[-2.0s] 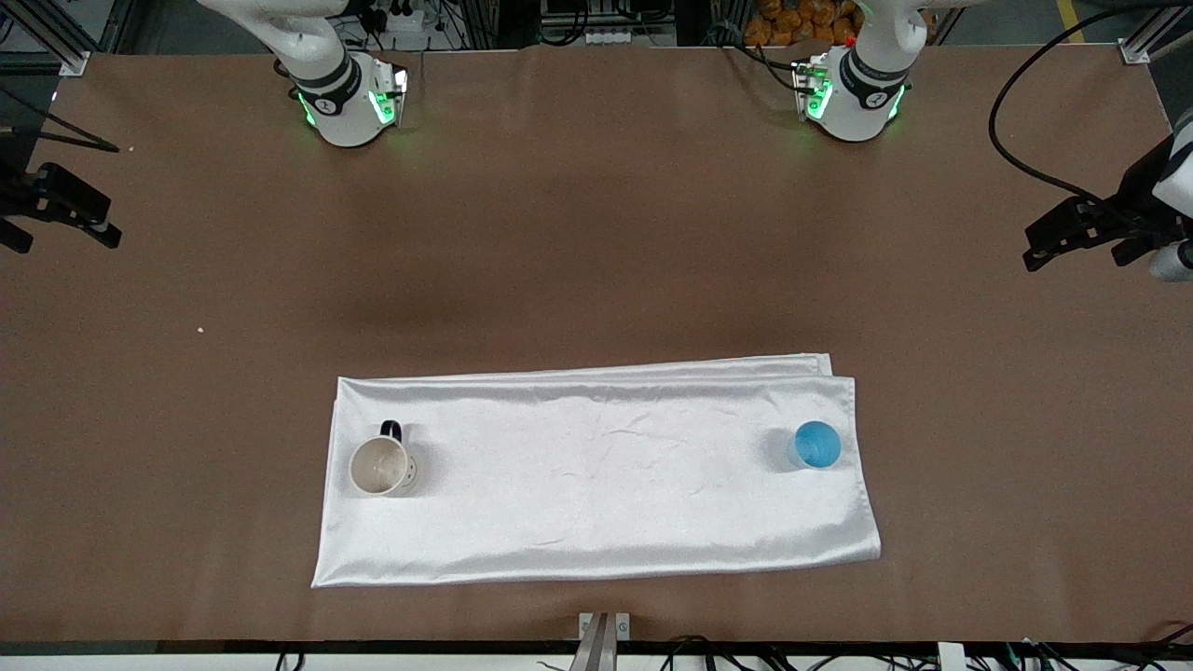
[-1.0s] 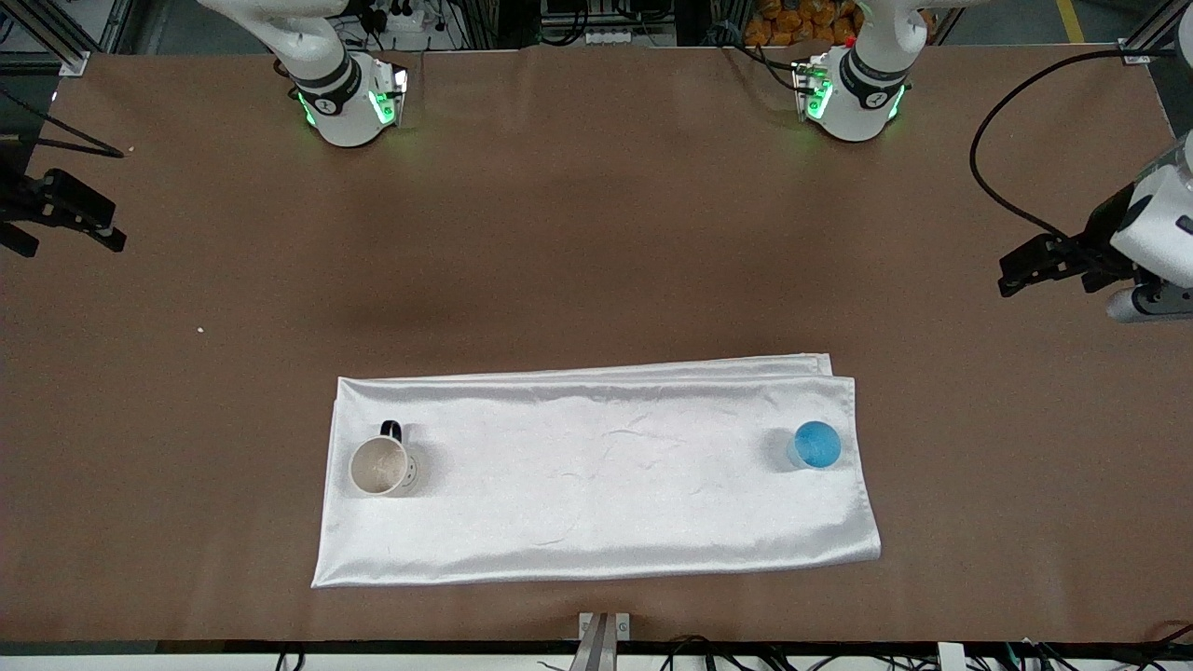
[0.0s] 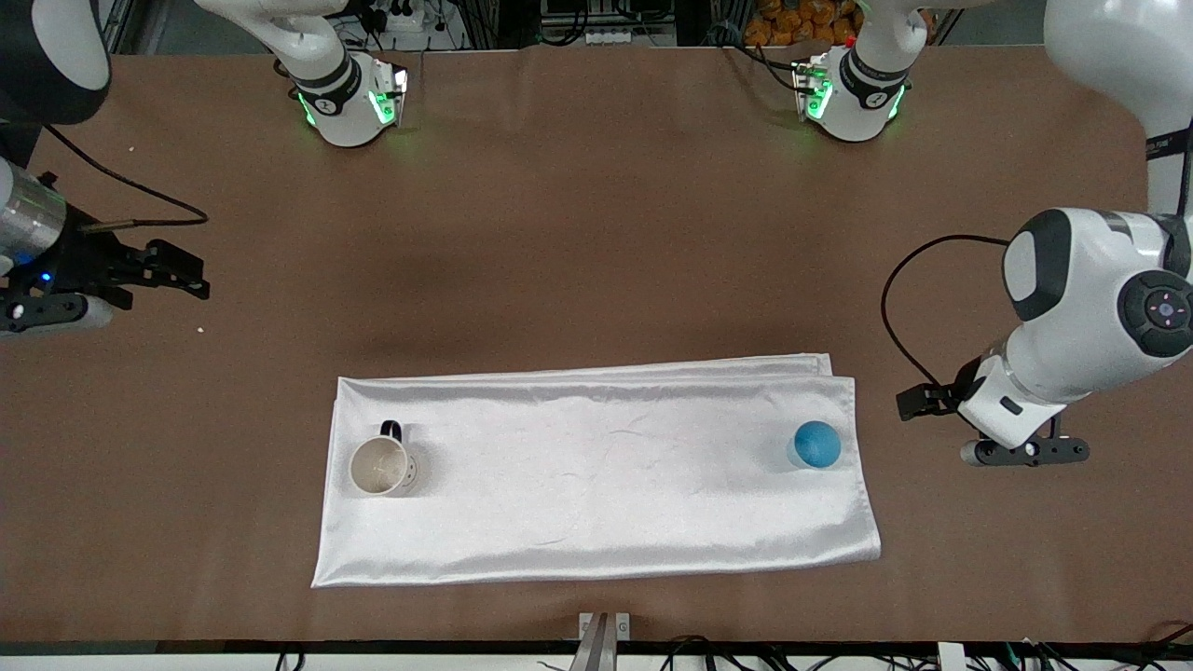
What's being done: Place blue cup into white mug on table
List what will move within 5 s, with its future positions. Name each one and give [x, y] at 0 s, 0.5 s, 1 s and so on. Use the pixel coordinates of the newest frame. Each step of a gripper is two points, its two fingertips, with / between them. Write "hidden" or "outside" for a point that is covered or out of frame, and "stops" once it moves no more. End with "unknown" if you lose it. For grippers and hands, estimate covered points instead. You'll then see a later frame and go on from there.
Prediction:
white mug with black handle: [384, 464] [384, 464] [384, 464] [384, 464] [384, 464] [385, 465] [386, 469] [386, 481] [390, 484] [409, 454] [417, 394]
robot's left gripper: [904, 415]/[966, 413] [856, 436]/[913, 435] [836, 445]/[887, 443] [818, 445]/[857, 443] [819, 444]/[827, 444] [825, 448]/[827, 448] [832, 456]/[834, 455] [840, 460]/[842, 460] [846, 457]/[848, 457] [846, 456]/[848, 456] [845, 447]/[847, 447]
robot's right gripper: [134, 302]/[205, 292] [236, 361]/[300, 345] [317, 399]/[373, 383] [349, 424]/[399, 411] [355, 433]/[404, 423] [362, 441]/[411, 437] [363, 448]/[412, 443] [379, 457]/[403, 455] [395, 457]/[401, 456] [413, 424]/[419, 424] [416, 361]/[422, 360]

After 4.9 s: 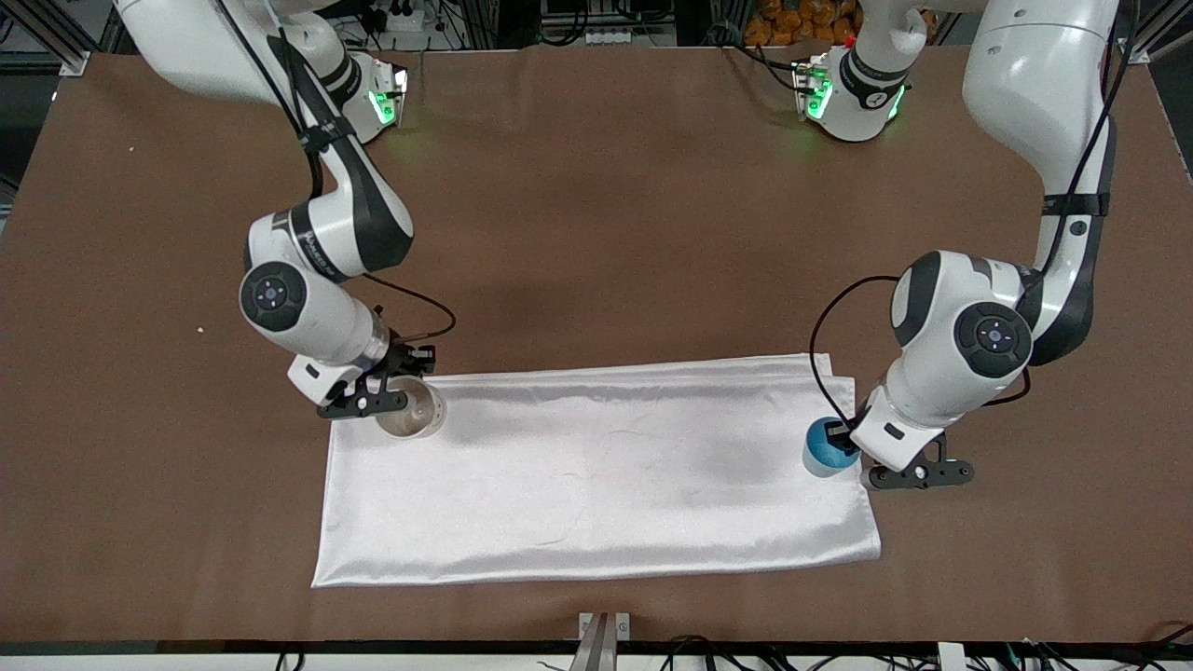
white mug with black handle: [410, 406] [453, 343] [509, 313] [534, 306] [546, 298] [558, 291] stops
blue cup: [831, 447] [795, 421] [771, 392] [754, 378] [748, 376] [741, 373] [736, 370] [693, 342] [641, 307] [572, 272] [554, 278]
robot's left gripper: [847, 450]/[849, 450] [809, 420]/[812, 420] [789, 394]/[791, 394] [776, 383]/[778, 383] [769, 382]/[772, 382] [760, 378]/[762, 379] [758, 378]/[760, 378] [742, 358]/[744, 358] [670, 312]/[673, 312] [590, 269]/[592, 269] [561, 268]/[563, 268]
robot's right gripper: [413, 374]/[418, 373] [461, 312]/[466, 312] [518, 281]/[523, 281] [540, 277]/[545, 277] [563, 256]/[568, 256] [566, 261]/[571, 261] [550, 262]/[589, 263] [519, 259]/[569, 263] [392, 333]/[445, 332] [277, 352]/[330, 342] [270, 344]/[322, 335]

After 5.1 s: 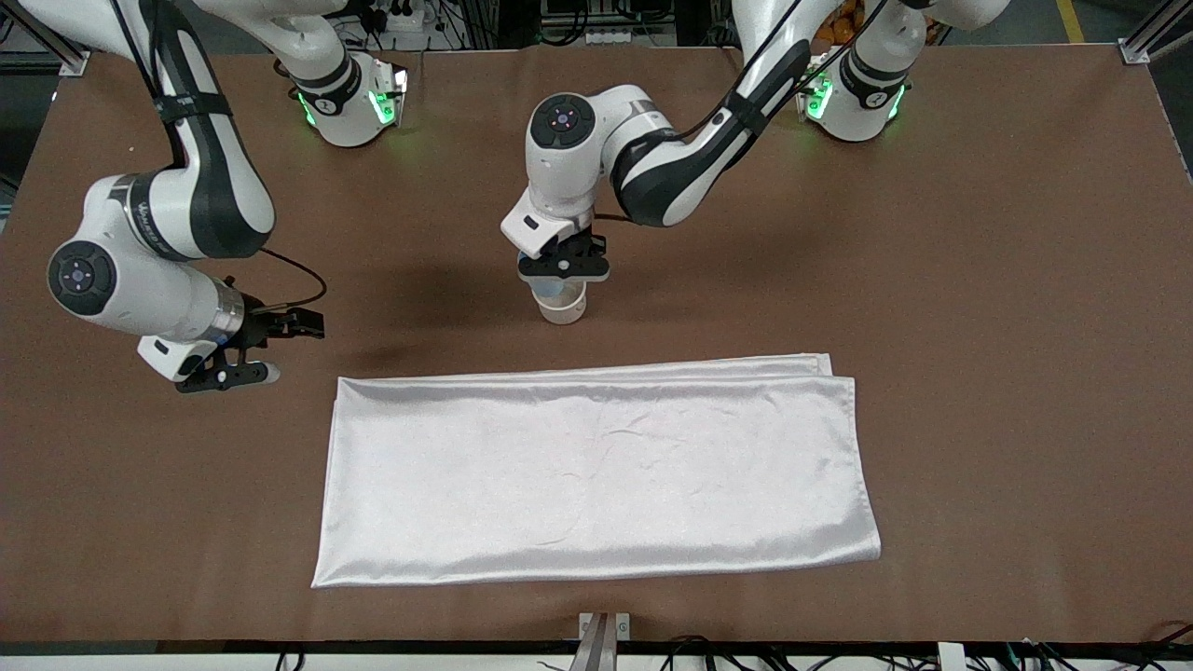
robot's left gripper: [561, 269]/[563, 269] [570, 280]/[572, 280] [558, 283]/[583, 283] [595, 297]/[656, 290] [763, 320]/[836, 307] [907, 318]/[980, 302] [956, 318]/[1033, 304] [1004, 312]/[1084, 301] [1018, 296]/[1096, 287] [1016, 275]/[1095, 265] [1012, 269]/[1092, 263]
robot's right gripper: [267, 341]/[319, 332] [235, 314]/[292, 304] [164, 288]/[229, 278] [93, 257]/[167, 249] [94, 249]/[167, 240] stops

